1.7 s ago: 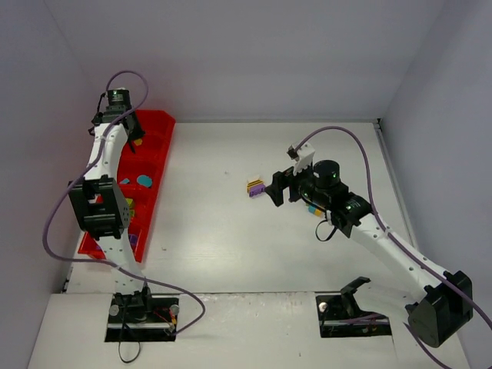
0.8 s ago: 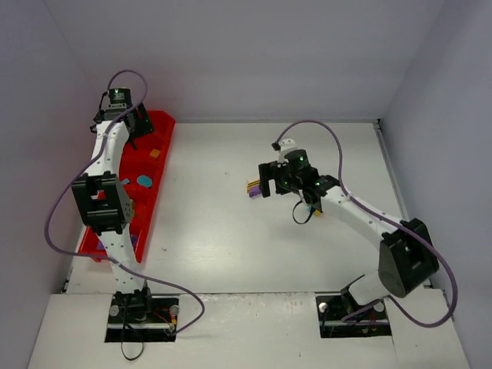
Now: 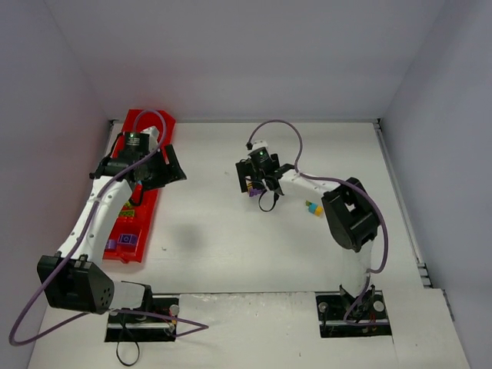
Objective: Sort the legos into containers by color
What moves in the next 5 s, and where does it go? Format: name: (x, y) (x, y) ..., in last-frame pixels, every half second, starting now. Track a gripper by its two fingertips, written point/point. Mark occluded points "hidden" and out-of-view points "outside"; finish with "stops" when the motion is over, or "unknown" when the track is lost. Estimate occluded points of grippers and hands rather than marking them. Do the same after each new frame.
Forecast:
white brick: hidden hidden hidden hidden hidden hidden (234, 195) (236, 196) (238, 198) (234, 192) (200, 154)
yellow brick with black stripes: (254, 184) (254, 184) (254, 184) (255, 185) (255, 187) hidden (241, 199) (242, 199) (244, 202) (250, 204) (256, 205)
purple brick: (257, 191) (257, 191) (257, 191) (257, 191) hidden hidden hidden hidden hidden (258, 205) (265, 208)
robot's left gripper: (164, 184)/(184, 177) (167, 186)/(186, 179) (167, 188)/(186, 181) (168, 190)/(187, 183) (171, 191)/(190, 185) (185, 187)/(203, 182) (214, 181)/(231, 176) (228, 191)/(245, 188) (239, 193)/(244, 191) (235, 187)/(241, 185) (198, 148)/(204, 145)
robot's right gripper: (245, 186)/(269, 179) (244, 191)/(267, 184) (243, 192)/(265, 184) (242, 192)/(262, 184) (247, 193)/(260, 187) (247, 207)/(259, 196) (234, 207)/(243, 190) (237, 207)/(245, 190) (239, 210)/(247, 193) (247, 216)/(256, 198) (250, 214)/(259, 198)

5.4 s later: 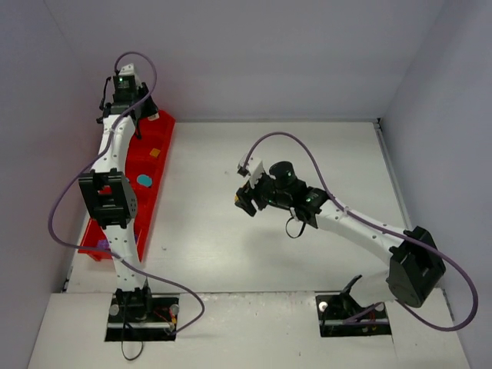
white brick: (153, 116) hidden (151, 130) hidden (151, 130) stops
yellow brick with black stripes: (241, 197) (237, 196) (235, 198) (237, 188) (239, 183) (241, 184) (240, 183) stops
robot's left gripper: (148, 113)/(156, 110) (144, 119)/(151, 117) (142, 122)/(159, 116) (212, 144)/(227, 142) (224, 183)/(236, 180) (223, 181)/(236, 178) (228, 176)/(239, 174) (233, 180)/(242, 179) stops
robot's right gripper: (237, 203)/(246, 188) (232, 203)/(242, 188) (231, 203)/(240, 188) (233, 199)/(240, 182) (235, 194)/(242, 175) (236, 196)/(243, 178) (237, 197)/(243, 179) (235, 192)/(242, 173) (234, 190)/(241, 171) (236, 192)/(247, 168) (238, 191)/(247, 172)

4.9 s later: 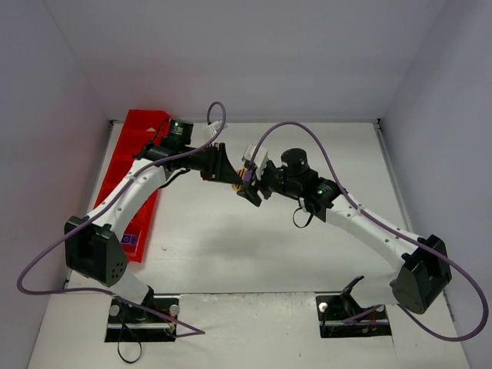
yellow brick with black stripes: (240, 179) (237, 178) (236, 178) (237, 179) (237, 179) (237, 179) (237, 180) (226, 174) (165, 147) (142, 145) (137, 148)
purple brick: (246, 181) (244, 181) (243, 181) (244, 181) (244, 181) (244, 181) (246, 183) (257, 185) stops
robot's left gripper: (236, 182)/(241, 182) (235, 181)/(239, 181) (234, 180)/(238, 181) (234, 181)/(238, 181) (234, 181)/(238, 181) (234, 181)/(239, 181) (235, 183)/(239, 183) (223, 176)/(227, 176) (157, 150)/(165, 147) (137, 148)/(143, 144) (132, 145)/(146, 135)
robot's right gripper: (238, 191)/(247, 172) (239, 193)/(250, 169) (240, 193)/(250, 168) (237, 192)/(247, 166) (236, 194)/(245, 169) (236, 192)/(243, 172) (239, 194)/(246, 174) (250, 197)/(259, 179) stops

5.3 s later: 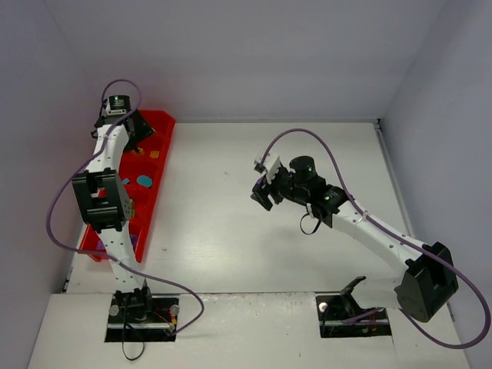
purple brick: (260, 184) (255, 183) (252, 182) (251, 180) (250, 180) (249, 180) (238, 180) (192, 184) (147, 202) (127, 226) (117, 241)
robot's left gripper: (137, 147)/(152, 137) (207, 154)/(222, 149) (233, 170)/(244, 170) (240, 177)/(250, 179) (243, 180)/(252, 181) (248, 183)/(252, 183) (242, 183)/(246, 183) (186, 175)/(192, 171) (137, 204)/(142, 196) (117, 229)/(121, 221) (112, 245)/(120, 229)
robot's right gripper: (252, 195)/(262, 178) (248, 194)/(257, 176) (244, 193)/(252, 174) (242, 192)/(249, 173) (241, 192)/(249, 173) (241, 192)/(249, 173) (242, 191)/(256, 166) (258, 180)/(280, 164) (263, 185)/(287, 177) (267, 190)/(291, 183) (269, 191)/(294, 185)

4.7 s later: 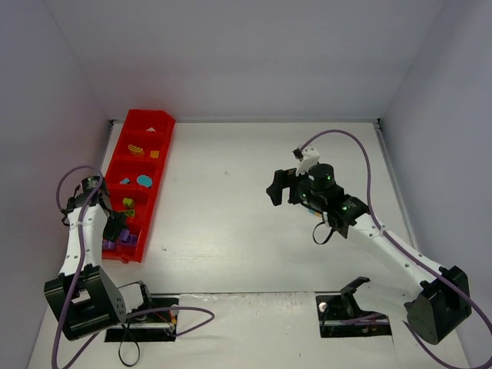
purple brick: (123, 235) (114, 245) (113, 246) (113, 246) hidden hidden hidden hidden hidden hidden hidden
robot's left gripper: (114, 238)/(119, 230) (110, 249)/(121, 227) (129, 193)/(148, 177) (194, 181)/(215, 179) (203, 187)/(223, 189) (205, 189)/(225, 190) (206, 189)/(225, 191) (202, 194)/(221, 198) (200, 197)/(220, 202) stops
robot's right gripper: (268, 190)/(292, 183) (270, 191)/(296, 186) (287, 187)/(315, 190) (308, 195)/(333, 201) (298, 201)/(322, 204) (271, 197)/(291, 197) (288, 177)/(309, 169) (309, 195)/(328, 178) (307, 213)/(323, 195) (307, 217)/(322, 200) (308, 215)/(319, 204)

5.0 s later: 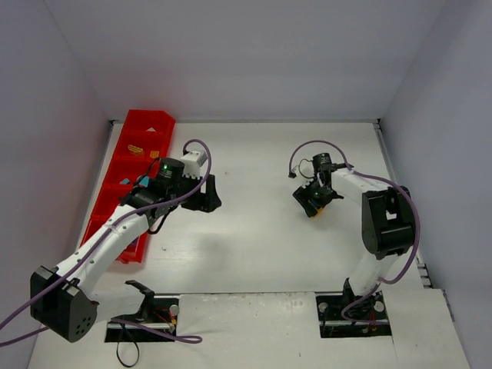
lime green brick: hidden hidden hidden (241, 183) (238, 187) (237, 189) (236, 190) (235, 190) (181, 180) (147, 194) (132, 202)
robot's left gripper: (201, 198)/(220, 202) (206, 188)/(225, 192) (209, 179)/(230, 181) (220, 177)/(238, 177) (228, 179)/(242, 179) (230, 180)/(245, 180) (233, 183)/(244, 183) (237, 184)/(243, 184) (186, 175)/(192, 173) (124, 193)/(131, 187) (117, 207)/(133, 192)
robot's right gripper: (309, 215)/(319, 204) (261, 206)/(268, 190) (244, 197)/(251, 178) (240, 199)/(247, 180) (239, 203)/(245, 183) (238, 204)/(244, 184) (237, 205)/(243, 185) (238, 205)/(244, 185) (245, 209)/(252, 191) stops

